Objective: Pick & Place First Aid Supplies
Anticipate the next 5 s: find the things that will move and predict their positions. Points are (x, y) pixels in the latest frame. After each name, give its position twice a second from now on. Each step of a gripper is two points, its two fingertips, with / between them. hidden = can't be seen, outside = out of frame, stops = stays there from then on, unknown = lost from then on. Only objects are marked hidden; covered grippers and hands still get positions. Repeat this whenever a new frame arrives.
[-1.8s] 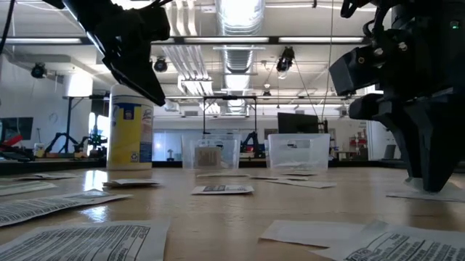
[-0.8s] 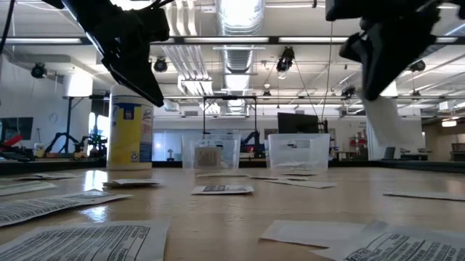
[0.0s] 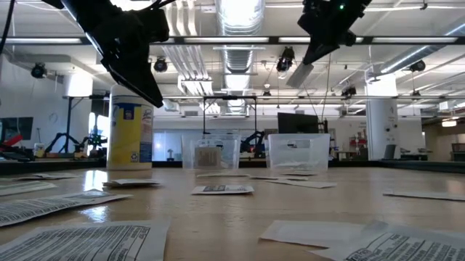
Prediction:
white wrapped bandage: (300, 75) (299, 108) (298, 135) (297, 155) (290, 161) (286, 164) stops
robot's left gripper: (161, 104)/(161, 101) (161, 104)/(161, 101) (161, 104)/(161, 101) (161, 104)/(161, 101) (160, 105)/(161, 101) (141, 114)/(140, 112) (113, 121)/(109, 119) (62, 143)/(67, 147) (63, 156)/(68, 161) (73, 163)/(78, 168) (69, 172)/(74, 179)
robot's right gripper: (304, 66)/(305, 66) (303, 98)/(304, 98) (294, 124)/(295, 124) (294, 137)/(295, 137) (291, 129)/(296, 129) (300, 102)/(305, 103) (313, 85)/(317, 86) (322, 89)/(324, 91) (314, 88)/(317, 90) (304, 75)/(306, 77) (303, 75)/(306, 77)

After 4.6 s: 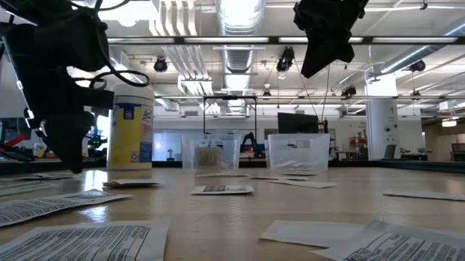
printed wipe packet: (55, 175) (54, 175) (50, 174) (63, 161) (106, 130) (155, 103) (185, 102) (198, 120) (203, 143) (206, 156) (207, 157)
robot's left gripper: (74, 165)/(80, 171) (68, 175)/(72, 181) (62, 181)/(64, 185) (65, 181)/(65, 181) (114, 142)/(114, 142) (172, 97)/(172, 97) (203, 88)/(203, 88) (210, 117)/(210, 117) (212, 131)/(212, 131) (212, 132)/(213, 132) (205, 118)/(210, 119)
robot's right gripper: (304, 75)/(306, 77) (303, 75)/(306, 77) (302, 74)/(304, 77) (302, 74)/(304, 76) (302, 73)/(304, 76) (305, 65)/(306, 68) (310, 63)/(311, 65) (316, 77)/(318, 79) (321, 84)/(323, 87) stops

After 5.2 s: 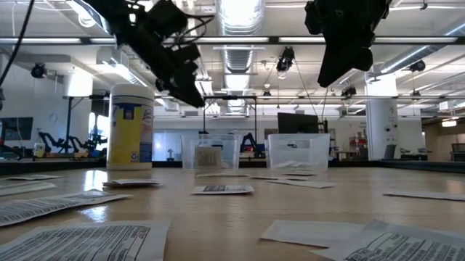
robot's left gripper: (198, 105)/(203, 105) (182, 93)/(183, 90) (149, 108)/(145, 104) (141, 110)/(136, 106) stops
robot's right gripper: (321, 84)/(323, 86) (327, 76)/(328, 79) (365, 76)/(366, 80) (442, 114)/(444, 117) outside outside outside outside outside outside outside

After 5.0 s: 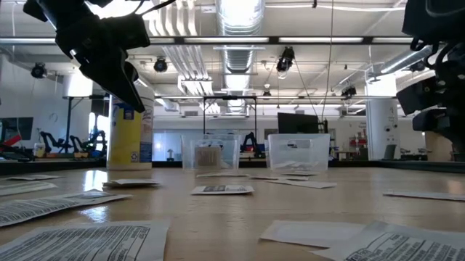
robot's right gripper: outside outside outside outside outside outside outside outside outside outside (442, 129)/(442, 130)

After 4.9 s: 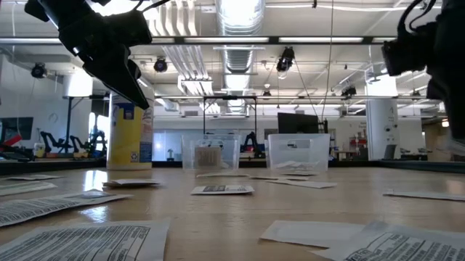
printed wipe packet: (454, 146) (361, 90) hidden hidden hidden hidden hidden hidden (219, 63) (203, 101) (209, 117)
robot's left gripper: (146, 106)/(142, 102) (170, 89)/(166, 84) (218, 61)/(215, 52) (249, 23)/(245, 7) outside outside outside (257, 5)/(257, 5) (205, 63)/(205, 63) (199, 100)/(199, 100) (204, 117)/(204, 117)
robot's right gripper: (461, 137)/(460, 138) (353, 76)/(353, 79) outside outside outside outside outside outside outside/(300, 15) (306, 4)/(299, 23) (305, 8)/(299, 25)

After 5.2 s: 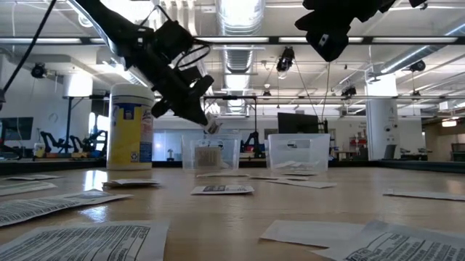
printed wipe packet: (211, 124) (213, 145) (212, 157) stops
white wrapped bandage: (302, 183) (302, 183) (302, 183) (302, 183) (302, 183) (302, 183) (302, 183) (302, 183) (303, 182) (304, 178) (306, 173)
robot's left gripper: (206, 123)/(206, 123) (206, 132)/(208, 131) (204, 119)/(210, 117) (196, 88)/(200, 85) (186, 80)/(186, 75) (160, 92)/(160, 89) (135, 84)/(133, 81) (126, 80)/(123, 76) (127, 81)/(124, 78) (126, 86)/(123, 83) (126, 86)/(123, 84)
robot's right gripper: (305, 8)/(299, 24) (311, 1)/(304, 18) outside (374, 16)/(370, 29) (376, 54)/(373, 61) (343, 95)/(339, 101) (323, 123)/(329, 127) (327, 157)/(332, 157) (322, 169)/(327, 168) (317, 177)/(324, 174) (325, 189)/(332, 187)

